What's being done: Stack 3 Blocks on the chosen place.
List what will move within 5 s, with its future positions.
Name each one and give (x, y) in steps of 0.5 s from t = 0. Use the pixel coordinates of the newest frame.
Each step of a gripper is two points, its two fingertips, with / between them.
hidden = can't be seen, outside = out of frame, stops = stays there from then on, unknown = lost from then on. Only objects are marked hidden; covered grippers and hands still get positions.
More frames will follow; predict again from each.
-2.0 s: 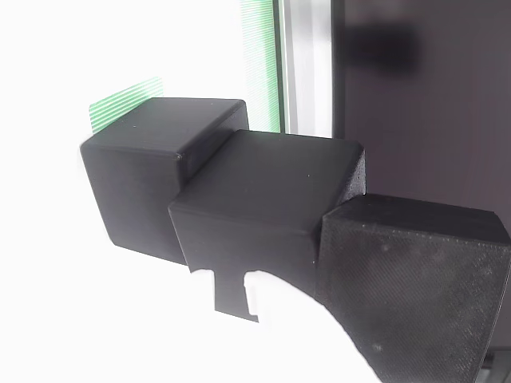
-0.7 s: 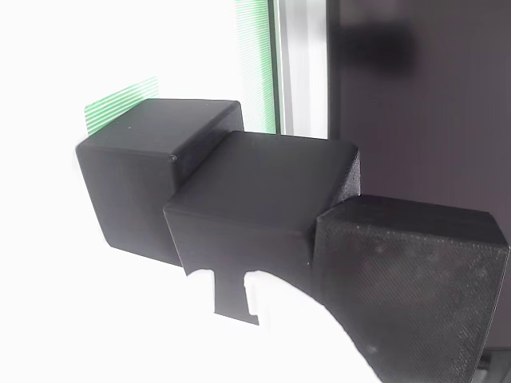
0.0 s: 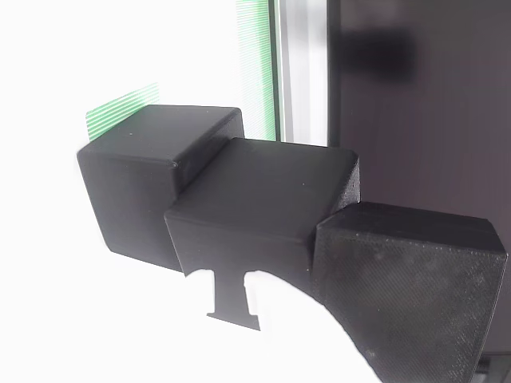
white robot gripper: (212, 272)/(247, 274) (212, 272)/(247, 274) (212, 272)/(247, 274) (212, 272)/(247, 274) (212, 272)/(247, 274) (212, 272)/(247, 274) (212, 272)/(255, 273) (212, 272)/(274, 271) (212, 272)/(304, 268) (212, 272)/(326, 266) (212, 272)/(341, 265)

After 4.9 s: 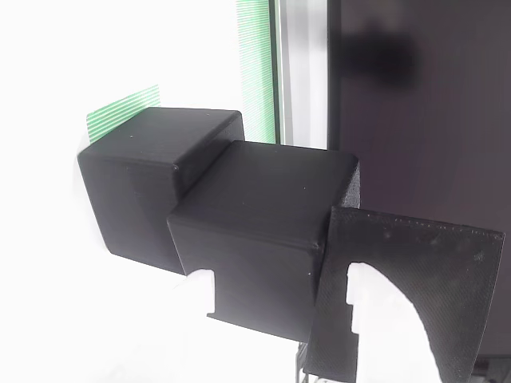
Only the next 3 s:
white robot gripper: (212, 272)/(350, 265) (212, 272)/(304, 267) (212, 272)/(284, 270) (212, 272)/(263, 272) (212, 272)/(247, 274) stops

